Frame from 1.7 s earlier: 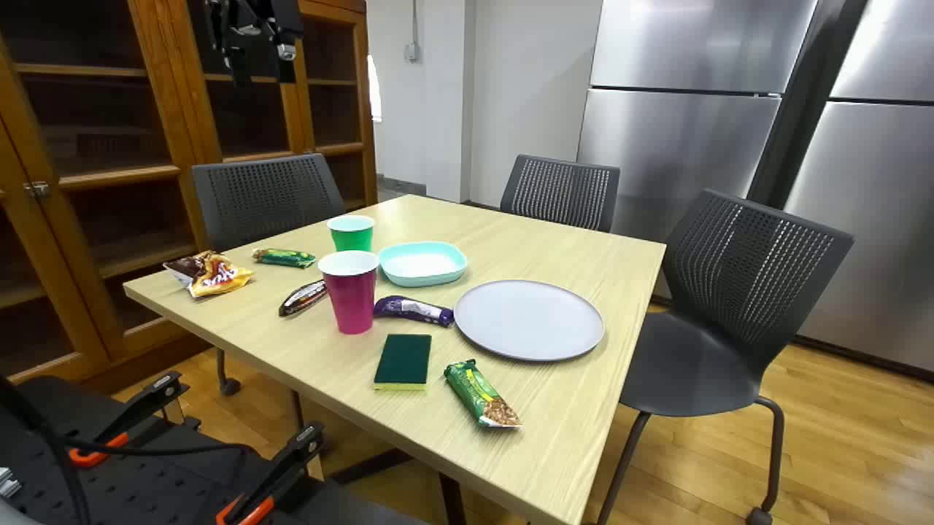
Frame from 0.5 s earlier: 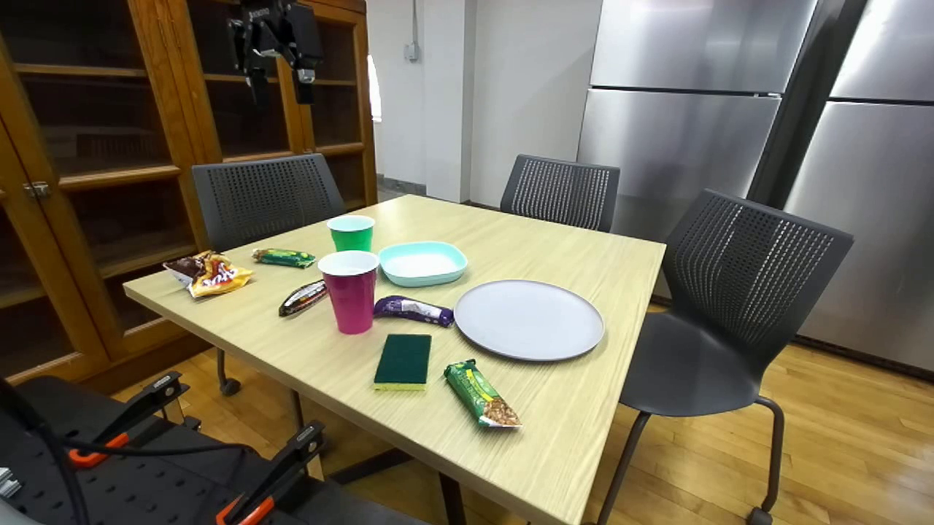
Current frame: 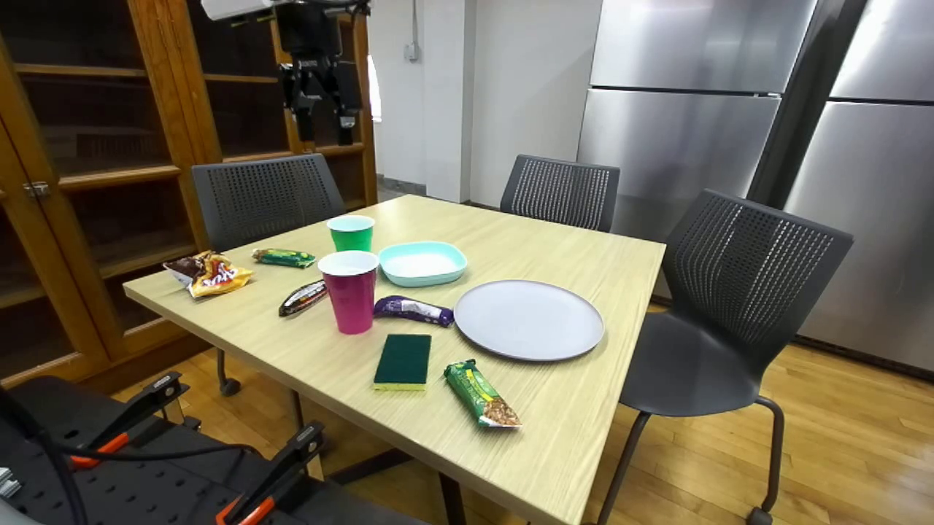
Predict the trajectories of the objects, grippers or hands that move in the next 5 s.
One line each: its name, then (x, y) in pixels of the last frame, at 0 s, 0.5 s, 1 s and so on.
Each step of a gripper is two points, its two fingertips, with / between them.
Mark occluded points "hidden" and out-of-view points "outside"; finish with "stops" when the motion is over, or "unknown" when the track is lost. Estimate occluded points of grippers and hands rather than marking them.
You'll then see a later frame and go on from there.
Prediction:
green plastic cup: (353, 244) (353, 244) (353, 244) (353, 244) (353, 244) (353, 244) (353, 244) (352, 244) (352, 243) (354, 237) (343, 222)
gripper: (348, 143)/(309, 140) (362, 175)/(326, 169) (371, 193)/(336, 187) (376, 206)/(343, 201) (377, 216)/(346, 213) (382, 223)/(352, 219) (384, 233)/(355, 229) (377, 238)/(357, 235) (371, 237)/(367, 236) (369, 231)/(367, 231) (358, 212)/(356, 212)

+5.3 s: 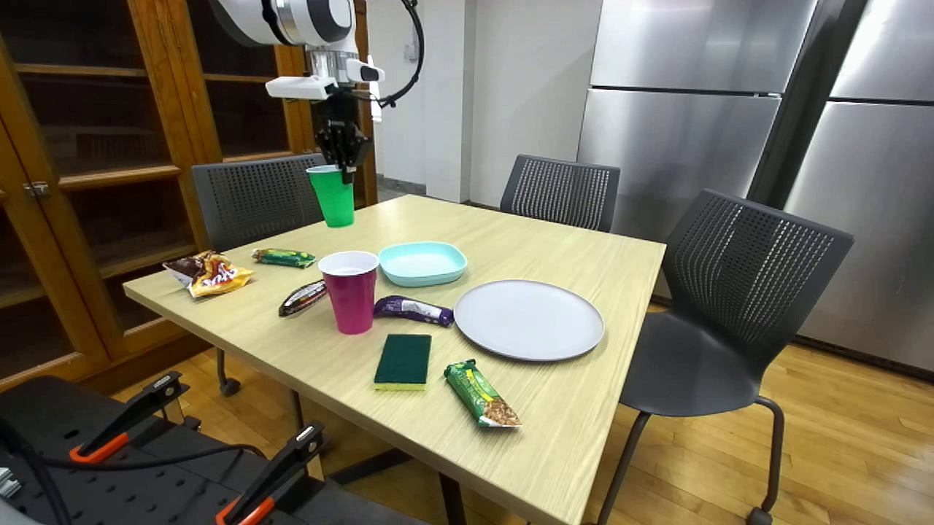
green plastic cup: (333, 195) (346, 170) (369, 162) (411, 171) (445, 195) (475, 221) (492, 240) (506, 258) (514, 272) stops
gripper: (349, 184)/(348, 184) (361, 155)/(359, 155) (387, 150)/(386, 149) (428, 160)/(427, 159) (463, 178)/(462, 178) (488, 214)/(487, 213) (501, 236)/(500, 235) (513, 251)/(513, 250) (517, 267)/(516, 267) (518, 265)/(517, 259) (522, 220)/(520, 208)

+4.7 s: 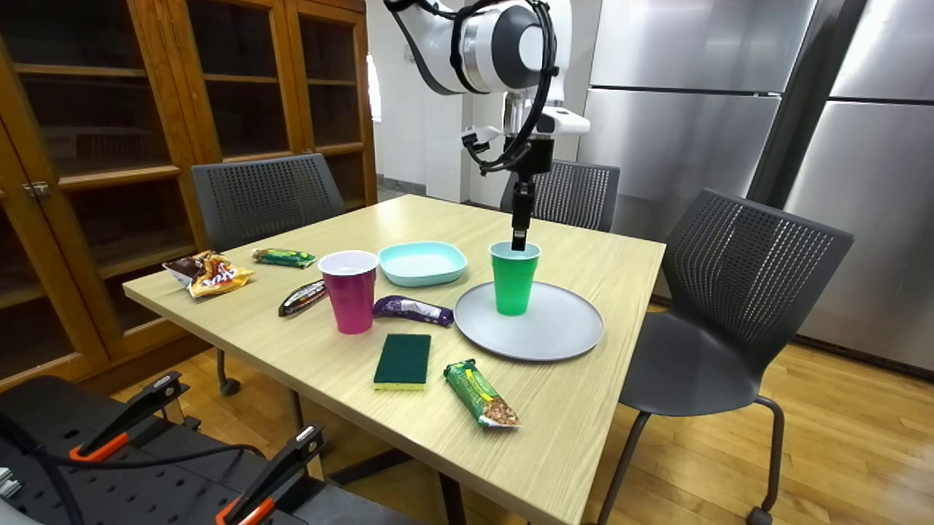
gripper: (520, 253)/(519, 244) (520, 207)/(516, 196) (496, 183)/(477, 179) (474, 181)/(448, 179) (475, 182)/(447, 179) (464, 199)/(430, 196) (446, 213)/(399, 206) (420, 235)/(367, 227) (403, 249)/(352, 240) (397, 266)/(347, 257) (395, 280)/(346, 271)

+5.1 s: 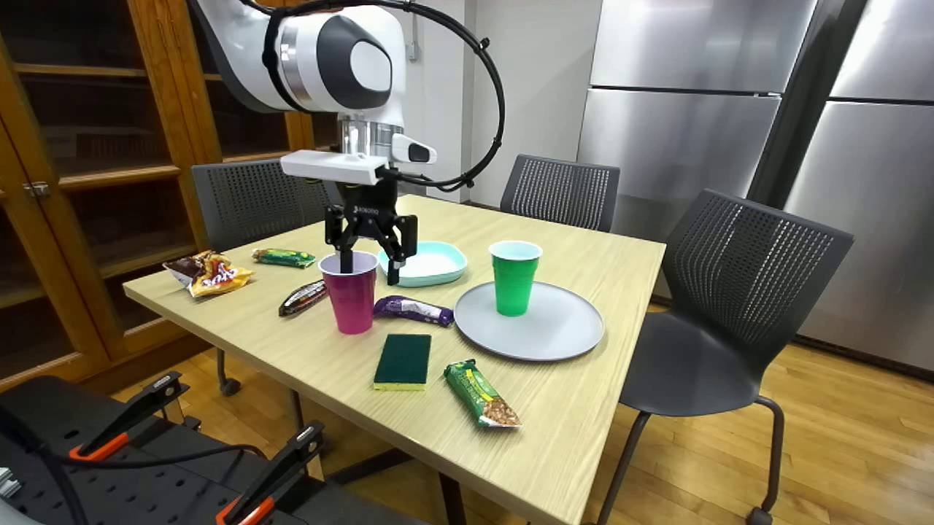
magenta plastic cup: (350, 290) (348, 294) (349, 293) (355, 283) (363, 265) (397, 256) (435, 251) (462, 260) (482, 275) (492, 286) (496, 291)
gripper: (393, 283)/(347, 274) (378, 287)/(361, 283) (371, 283)/(369, 282) (372, 275)/(369, 275) (382, 246)/(379, 246) (413, 235)/(410, 234) (459, 231)/(456, 230) (486, 247)/(483, 246) (508, 263)/(505, 262) (515, 276)/(512, 274) (519, 282)/(517, 281)

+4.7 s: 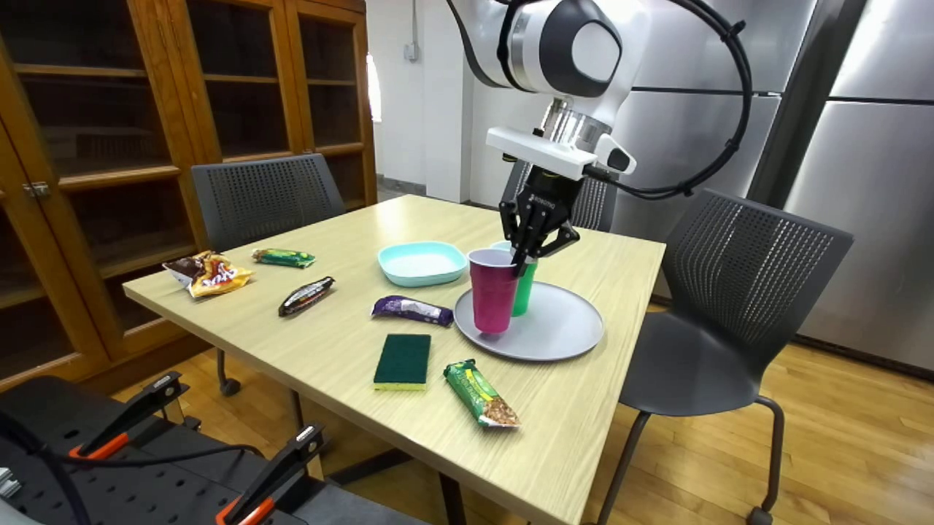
gripper: (517, 278)/(515, 277) (519, 284)/(516, 282) (530, 288)/(509, 277) (549, 280)/(503, 256) (560, 242)/(511, 221) (527, 215)/(485, 201) (474, 216)/(446, 205) (442, 233)/(426, 222) (428, 254)/(420, 243) (426, 259)/(419, 247) (414, 284)/(414, 270)

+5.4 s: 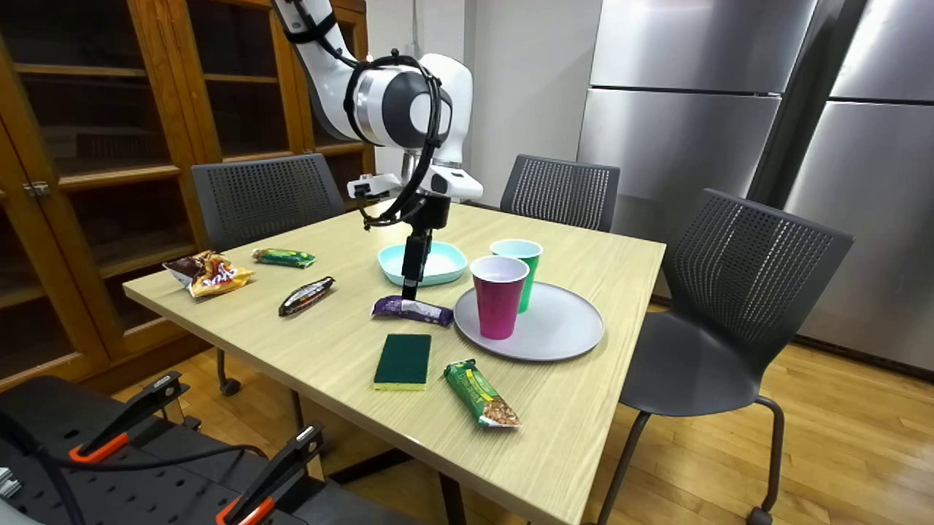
purple snack bar: (413, 309) (413, 309) (413, 312) (413, 311) (413, 290) (413, 263) (413, 237) (414, 236) (416, 239) (417, 243) (418, 249)
gripper: (410, 299)/(414, 282) (411, 316)/(421, 297) (414, 322)/(420, 311) (417, 319)/(419, 315) (413, 305)/(415, 302) (415, 266)/(416, 263) (418, 244)/(419, 241) (423, 236)/(424, 233) (422, 239)/(422, 237) (422, 248)/(422, 246) (423, 250)/(423, 244)

